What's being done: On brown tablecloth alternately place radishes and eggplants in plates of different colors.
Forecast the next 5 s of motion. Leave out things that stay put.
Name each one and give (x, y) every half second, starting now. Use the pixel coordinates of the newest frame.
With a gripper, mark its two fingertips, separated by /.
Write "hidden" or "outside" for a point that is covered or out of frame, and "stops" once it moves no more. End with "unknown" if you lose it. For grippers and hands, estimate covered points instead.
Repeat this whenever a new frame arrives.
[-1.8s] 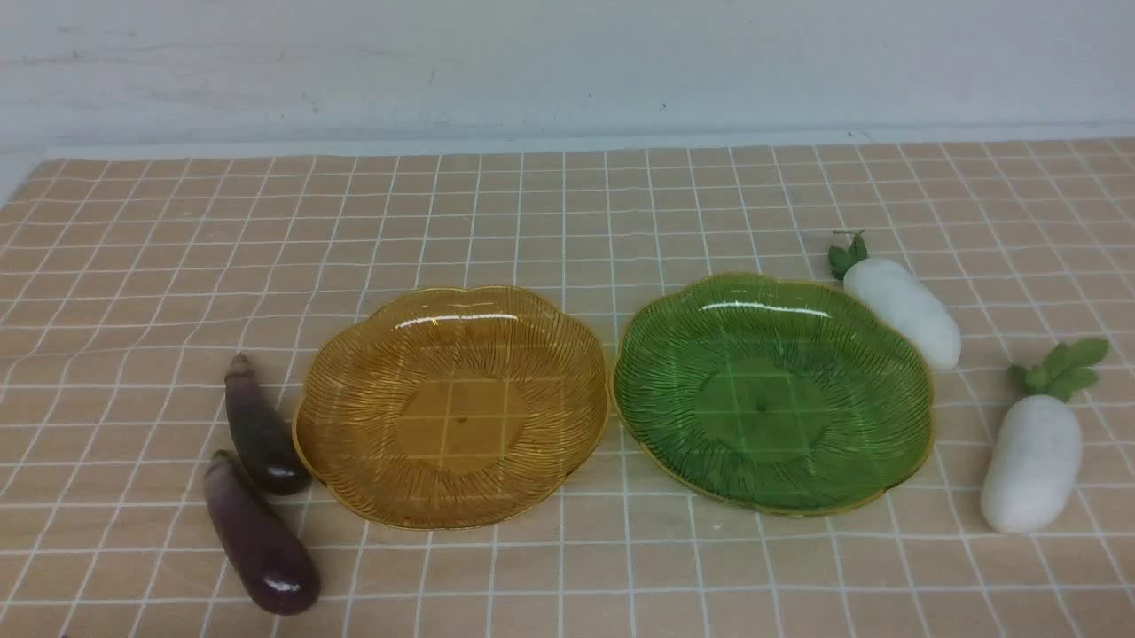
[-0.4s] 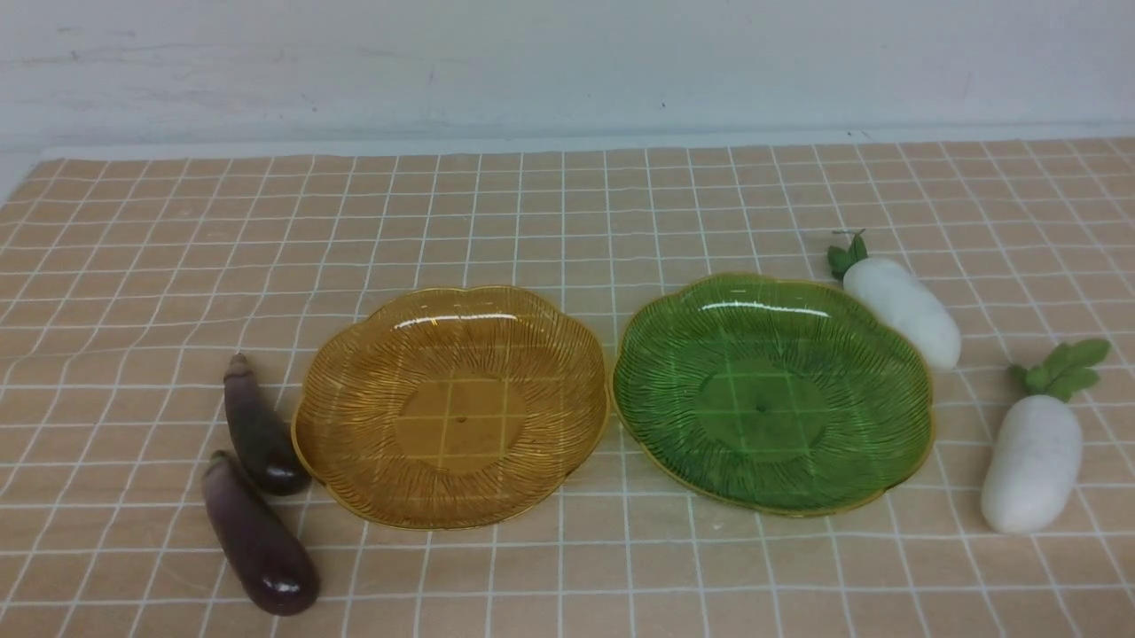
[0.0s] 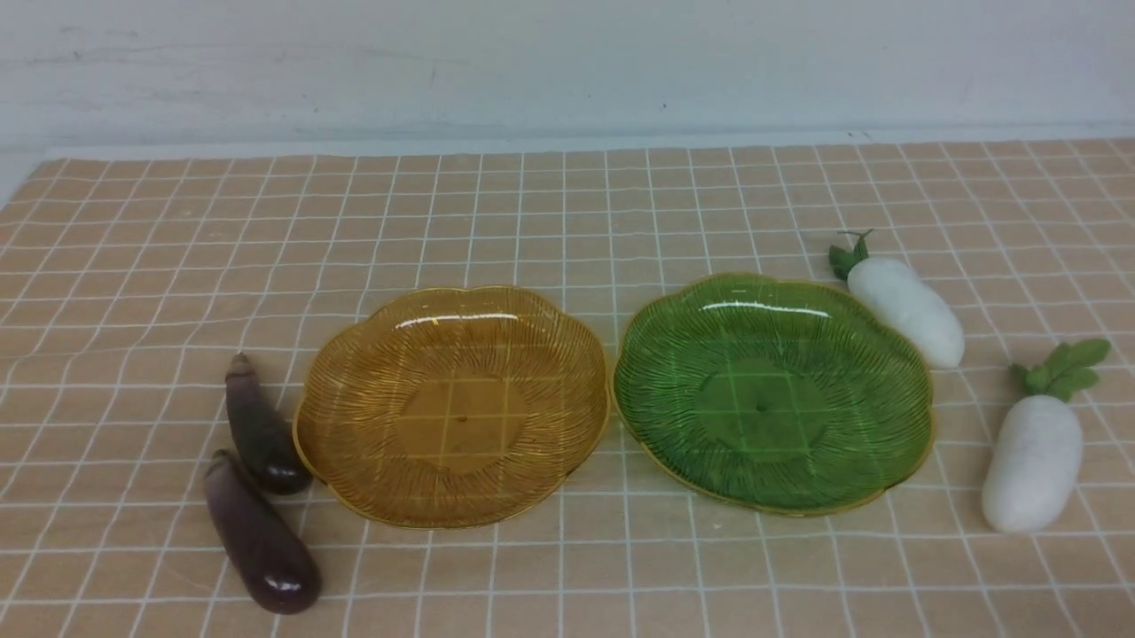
purple eggplant: (261, 539) (261, 539) (261, 539) (261, 539) (199, 538) (96, 537) (316, 386) (412, 391) (381, 386) (434, 402) (392, 392)
white radish with large leaves: (1039, 443) (1039, 443) (1039, 443) (1039, 443) (1039, 443) (1039, 443) (1039, 443) (1039, 443) (1052, 422) (887, 292) (819, 372)
robot's left gripper: (198, 429)/(198, 429) (177, 498)/(177, 498) (230, 516)/(297, 490) (232, 555)/(304, 523) (113, 552)/(160, 538) (350, 366)/(390, 367) (412, 381)/(474, 388) (250, 320)/(252, 320) (223, 358)/(247, 350) (259, 351)/(324, 338) (259, 350)/(324, 334)
robot's right gripper: outside outside outside outside outside (1093, 376)/outside (1002, 430)/(1090, 469) (977, 303)/(1040, 324) (790, 336)/(851, 345) (794, 293)/(870, 290) (861, 185)/(945, 172)

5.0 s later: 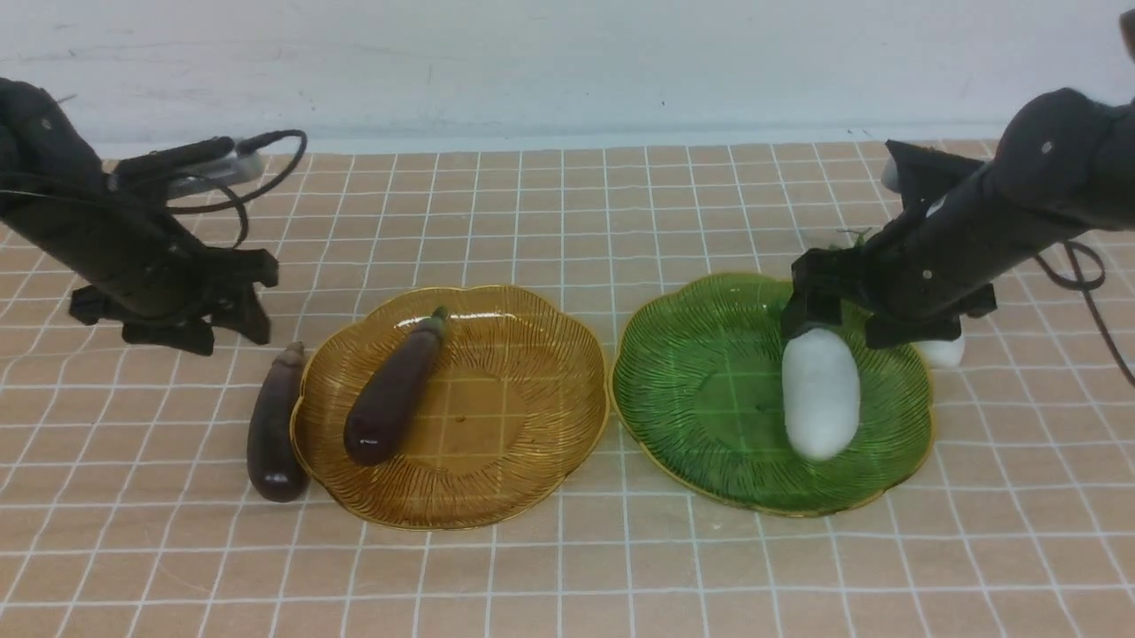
purple eggplant: (392, 392) (399, 398) (406, 404) (409, 408) (407, 408) (406, 408) (411, 408) (430, 411) stops
darker purple eggplant: (278, 429) (264, 432) (250, 434) (244, 417) (250, 368) (267, 341) (322, 393) (364, 429) stops
white radish with large leaves: (819, 372) (816, 380) (813, 387) (811, 392) (811, 392) (811, 392) (811, 392) (811, 392) (800, 393) (757, 402) (746, 408)
white radish with small leaves: (896, 305) (896, 305) (896, 305) (896, 305) (896, 305) (896, 304) (908, 276) (947, 208) (884, 337) (821, 369) (820, 370)
robot's left gripper: (259, 350)/(324, 334) (202, 331)/(271, 316) (223, 393)/(291, 381) (208, 392)/(234, 390) (276, 273)/(304, 272) (349, 338)/(376, 339) (343, 340)/(388, 341) (344, 210)/(346, 210) (246, 69)/(246, 69) (102, 167)/(102, 167) (67, 366)/(67, 366)
robot's right gripper: (861, 185)/(945, 172) (892, 178)/(974, 169) (881, 182)/(962, 175) (872, 232)/(946, 226) (849, 283)/(917, 277) (847, 295)/(904, 291) (882, 185)/(948, 181) (849, 312)/(913, 320) (842, 270)/(914, 277) outside outside

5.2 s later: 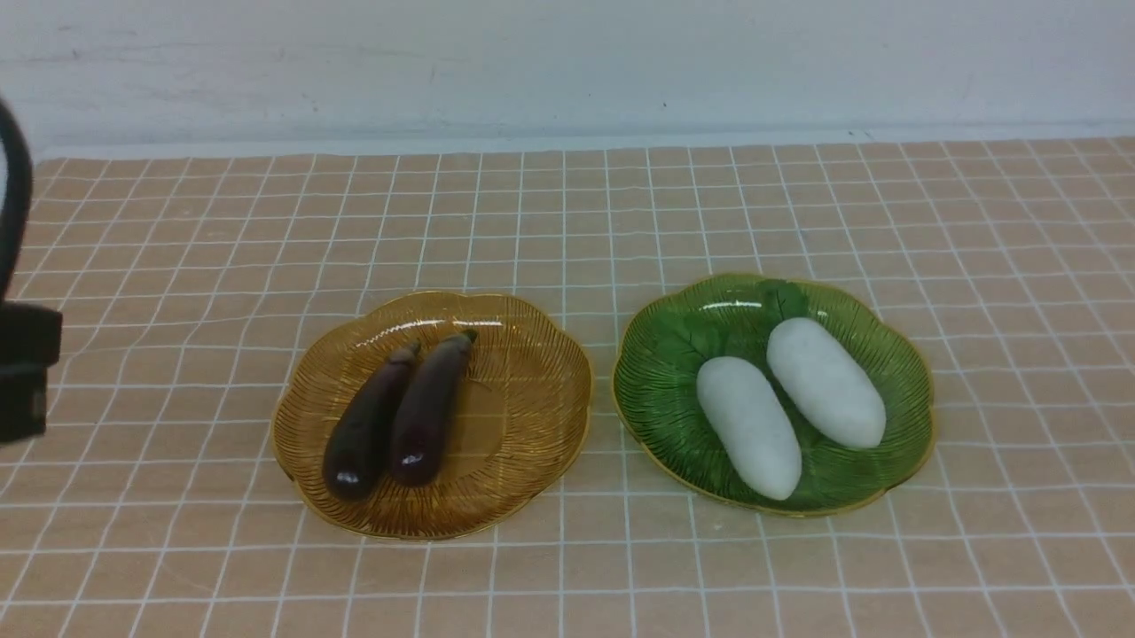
robot's left gripper: (71, 404)/(71, 404) (12, 509)/(12, 509) outside (52, 596)/(52, 596) outside stops

